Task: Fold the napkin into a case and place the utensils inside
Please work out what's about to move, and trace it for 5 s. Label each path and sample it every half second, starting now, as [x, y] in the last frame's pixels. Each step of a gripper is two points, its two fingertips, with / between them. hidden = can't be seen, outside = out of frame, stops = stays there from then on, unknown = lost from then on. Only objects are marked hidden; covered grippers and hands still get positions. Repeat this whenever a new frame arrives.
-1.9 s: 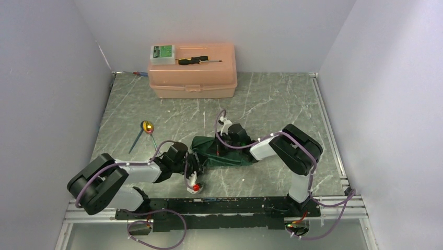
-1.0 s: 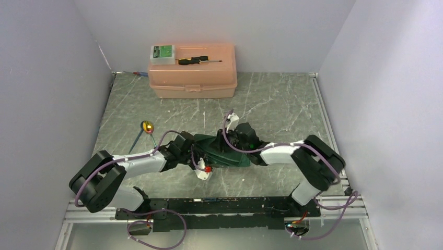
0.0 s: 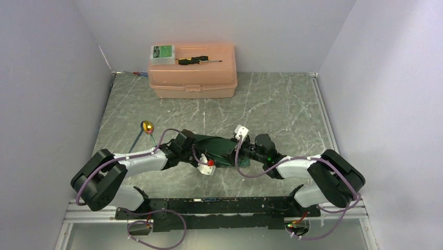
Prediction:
robot's left gripper: [206, 154]/[206, 154] [206, 153]/[206, 153] [206, 150]/[205, 153] [205, 147]/[203, 156] [204, 147]/[202, 157] [205, 142]/[204, 146] [203, 146]/[203, 148] [203, 145]/[202, 150] [203, 147]/[203, 150] [201, 137]/[202, 147] [202, 138]/[203, 145]
robot's right gripper: [220, 155]/[230, 140] [210, 161]/[216, 147] [208, 154]/[208, 152] stops

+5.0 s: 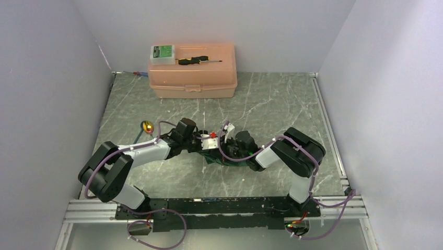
robot's left gripper: [202, 139]/[203, 145] [203, 140]/[203, 140] [203, 141]/[203, 141] [203, 137]/[204, 143] [200, 140]/[201, 143] [204, 136]/[204, 136] [201, 144]/[201, 144] [202, 143]/[202, 143] stops

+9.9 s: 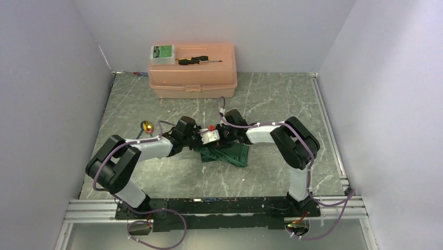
robot's left gripper: [202, 138]/[202, 138] [203, 135]/[203, 135] [203, 137]/[203, 137] [202, 133]/[205, 141] [201, 137]/[202, 142] [199, 133]/[201, 138] [200, 131]/[202, 138] [201, 131]/[202, 133] [202, 134]/[202, 134] [201, 127]/[204, 138] [202, 130]/[205, 138]

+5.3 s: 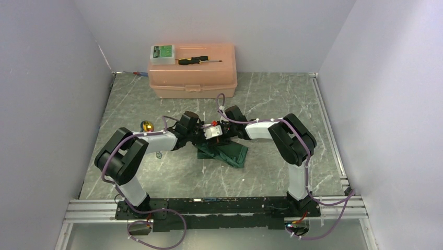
robot's left gripper: [204, 134]/[204, 134] [205, 132]/[205, 132] [204, 135]/[204, 135] [204, 137]/[204, 137] [202, 144]/[202, 144] stops
robot's right gripper: [209, 145]/[209, 145] [209, 144]/[209, 144] [209, 142]/[209, 142] [207, 139]/[207, 139] [206, 141]/[206, 141] [208, 142]/[210, 143] [221, 145]/[228, 142] [231, 152]/[240, 146] [231, 156]/[238, 149] [235, 152]/[235, 151] [233, 142]/[233, 141]

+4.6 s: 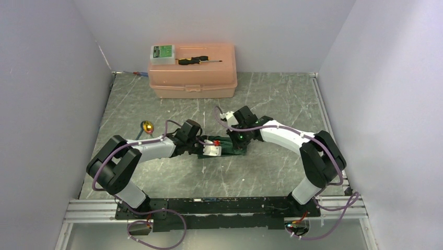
robot's left gripper: [204, 147]/[204, 147] [202, 147]/[202, 147] [202, 147]/[202, 147] [202, 146]/[202, 146] [202, 144]/[202, 147] [207, 137]/[207, 143] [216, 142]/[216, 146] [213, 144]/[213, 144] stops
robot's right gripper: [235, 147]/[235, 147] [234, 143]/[234, 143] [234, 143]/[234, 143] [234, 143]/[234, 143] [234, 143]/[234, 143] [234, 143]/[234, 143] [234, 144]/[234, 144] [234, 146]/[235, 145] [233, 129]/[234, 129] [225, 147]/[225, 147] [238, 148]/[238, 148]

